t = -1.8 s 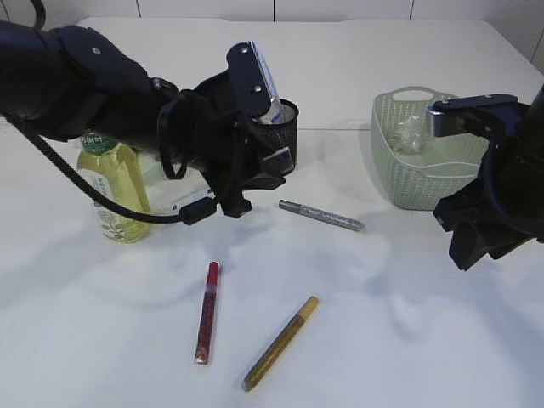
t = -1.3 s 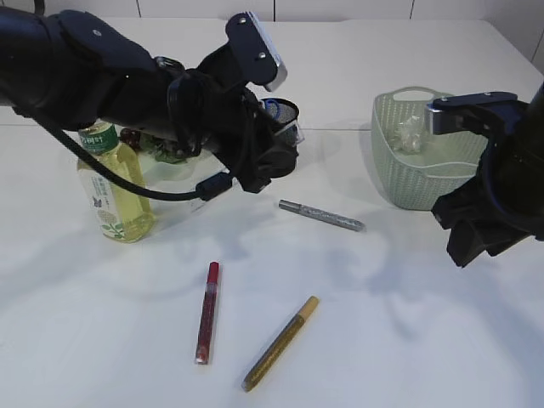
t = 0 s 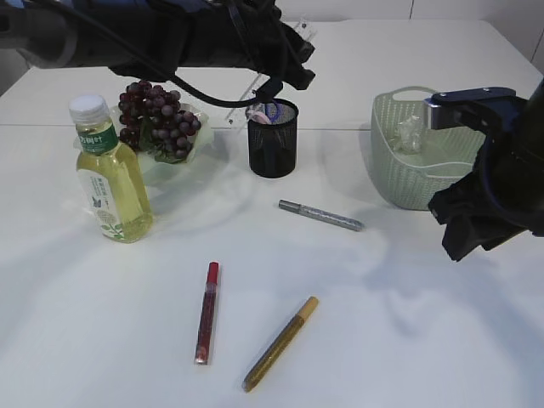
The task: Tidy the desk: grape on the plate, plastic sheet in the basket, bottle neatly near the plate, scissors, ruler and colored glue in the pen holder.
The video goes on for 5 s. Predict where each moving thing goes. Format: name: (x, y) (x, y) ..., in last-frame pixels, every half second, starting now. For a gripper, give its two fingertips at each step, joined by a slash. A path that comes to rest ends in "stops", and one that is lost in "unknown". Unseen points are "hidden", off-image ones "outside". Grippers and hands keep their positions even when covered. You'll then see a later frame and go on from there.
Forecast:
clear plastic ruler: (271, 76) (277, 62) (282, 60) (304, 62) (323, 62) (308, 55) (303, 60) (301, 62) (302, 72) (302, 71) (301, 66)
robot's left gripper: (297, 33)/(313, 46) (302, 18)/(319, 29) (303, 16)/(321, 27) (337, 9)/(354, 20) (347, 17)/(364, 28) (335, 8)/(352, 21) (335, 16)/(351, 30) (334, 15)/(350, 30) (335, 33)/(349, 48) (334, 33)/(349, 48) (333, 16)/(349, 30)
robot's right gripper: (451, 252)/(480, 243) (450, 251)/(480, 242) (450, 251)/(479, 242) (446, 251)/(475, 243) (445, 252)/(474, 243) (443, 250)/(472, 241) (442, 250)/(471, 241) (438, 250)/(467, 242) stops

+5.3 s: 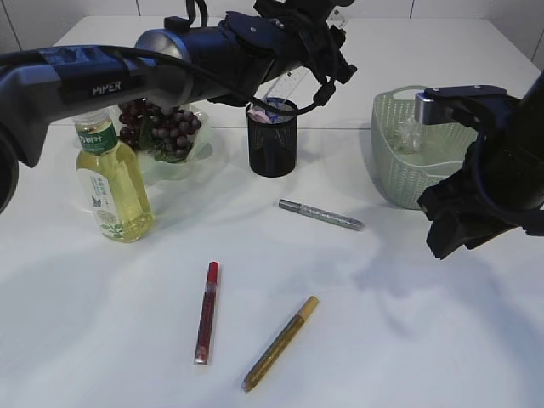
clear plastic ruler: (299, 63) (298, 68) (297, 75) (295, 81) (293, 85) (280, 105) (268, 121) stops
robot's left gripper: (329, 16)/(345, 29) (328, 22)/(344, 35) (325, 28)/(341, 40) (322, 34)/(339, 44) (319, 34)/(337, 44) (316, 33)/(341, 46) (315, 12)/(342, 23) outside outside outside outside
robot's right gripper: (435, 250)/(463, 243) (435, 250)/(463, 242) (434, 250)/(463, 243) (434, 250)/(462, 243) (434, 250)/(462, 243) (434, 250)/(462, 242) (434, 250)/(462, 242) (435, 252)/(463, 244) (437, 255)/(465, 247) (437, 256)/(465, 248) (441, 262)/(469, 253)

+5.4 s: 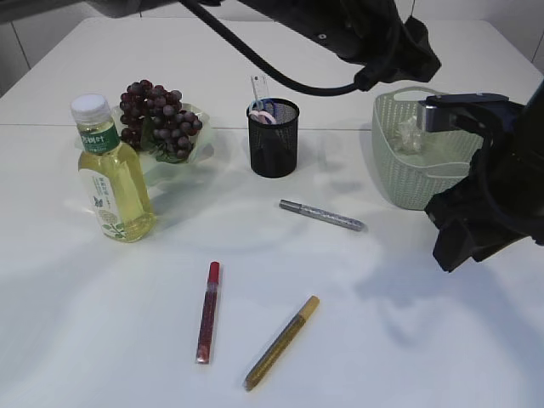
robot's left gripper: (415, 49)/(441, 63) (332, 42)/(360, 55) (240, 30)/(269, 39) (136, 1)/(166, 7) (44, 13)/(77, 19) outside outside outside outside stops
robot's right gripper: (443, 262)/(471, 254) (452, 251)/(482, 244) (449, 213)/(479, 206) (412, 175)/(441, 167) (358, 193)/(382, 183) (342, 203)/(361, 190) (319, 201)/(329, 184) (310, 213)/(319, 197) (310, 222)/(319, 206) (309, 226)/(318, 210) (312, 221)/(315, 216)

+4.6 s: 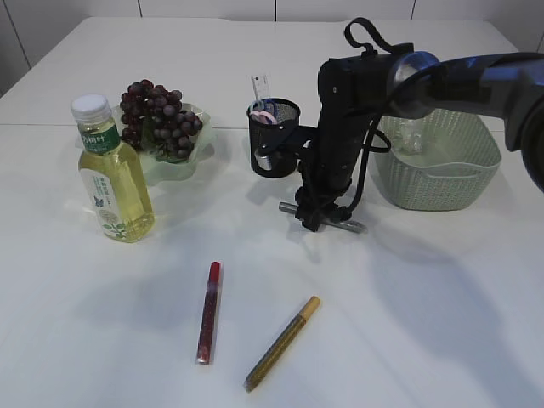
silver glitter glue pen: (322, 218) (320, 216) (309, 173) (292, 98) (279, 70) (273, 117) (273, 138) stops
robot's right gripper: (310, 226)/(318, 211) (312, 221)/(315, 217) (290, 181)/(293, 178) (294, 95)/(297, 94) (270, 57)/(273, 56) (264, 73)/(274, 71) (277, 98)/(296, 95) (313, 118)/(337, 119) (276, 204)/(306, 200) (305, 276)/(340, 274) (277, 308)/(315, 319)

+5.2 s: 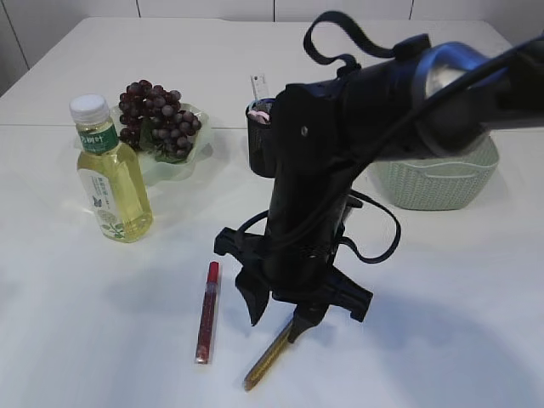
gold glitter glue pen: (281, 343) (281, 343) (281, 343) (281, 343) (280, 336) (282, 281) (310, 152) (299, 68) (284, 63) (278, 83) (279, 121)
robot's right gripper: (258, 318)/(292, 334) (281, 319)/(313, 335) (275, 313)/(304, 330) (275, 327)/(301, 342) (285, 334)/(291, 338) (282, 279)/(288, 281) (312, 139)/(317, 141) (296, 59)/(299, 60) (278, 52)/(281, 52) (271, 69)/(276, 68) (262, 71)/(281, 69)

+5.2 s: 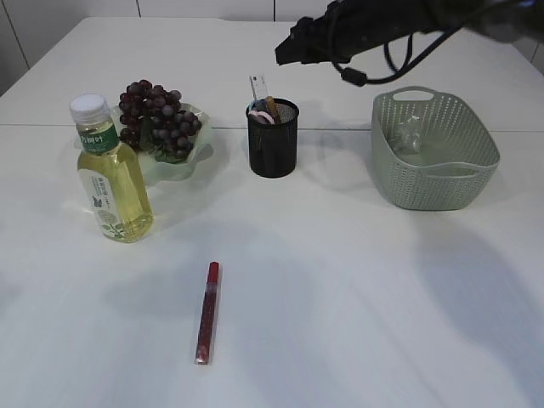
red glitter glue pen: (207, 313) (207, 313) (207, 313) (207, 313) (207, 313) (207, 313) (207, 313) (207, 313) (214, 313) (220, 308) (222, 305)
robot's right gripper: (278, 57)/(299, 58) (277, 44)/(305, 47) (194, 111)/(230, 113) (185, 214)/(217, 215) (191, 266)/(223, 265) (195, 274)/(227, 272) (197, 282)/(229, 280) (200, 284)/(231, 283) (210, 283)/(225, 282) (212, 283)/(222, 282) (228, 247)/(238, 246)

